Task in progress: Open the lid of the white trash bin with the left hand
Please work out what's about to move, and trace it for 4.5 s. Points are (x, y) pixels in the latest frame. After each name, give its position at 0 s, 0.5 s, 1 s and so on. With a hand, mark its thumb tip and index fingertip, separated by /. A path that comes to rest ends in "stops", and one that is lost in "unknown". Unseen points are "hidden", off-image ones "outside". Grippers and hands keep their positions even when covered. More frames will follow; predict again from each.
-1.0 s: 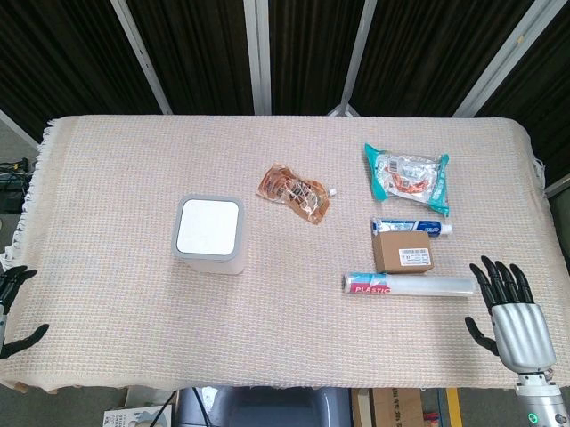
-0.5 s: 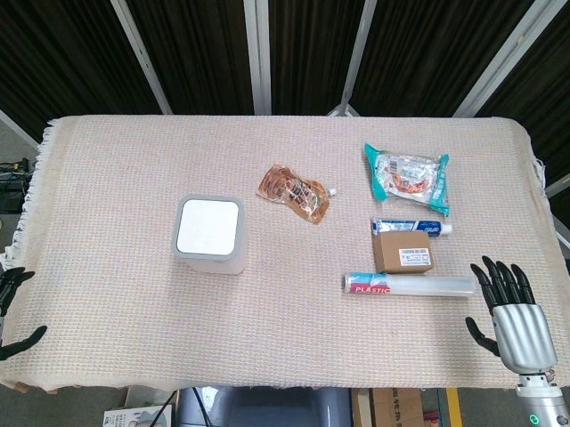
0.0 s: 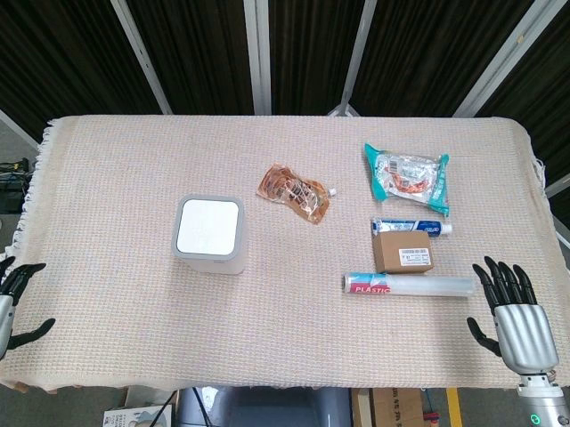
left robot hand: (53, 320)/(45, 265) (93, 269)/(102, 223) (143, 255)/(162, 225) (174, 260)/(194, 233) (192, 267)/(212, 242) (195, 266)/(212, 244) (193, 262)/(210, 238) (170, 258)/(183, 222) (111, 302)/(116, 249) (68, 330)/(61, 275)

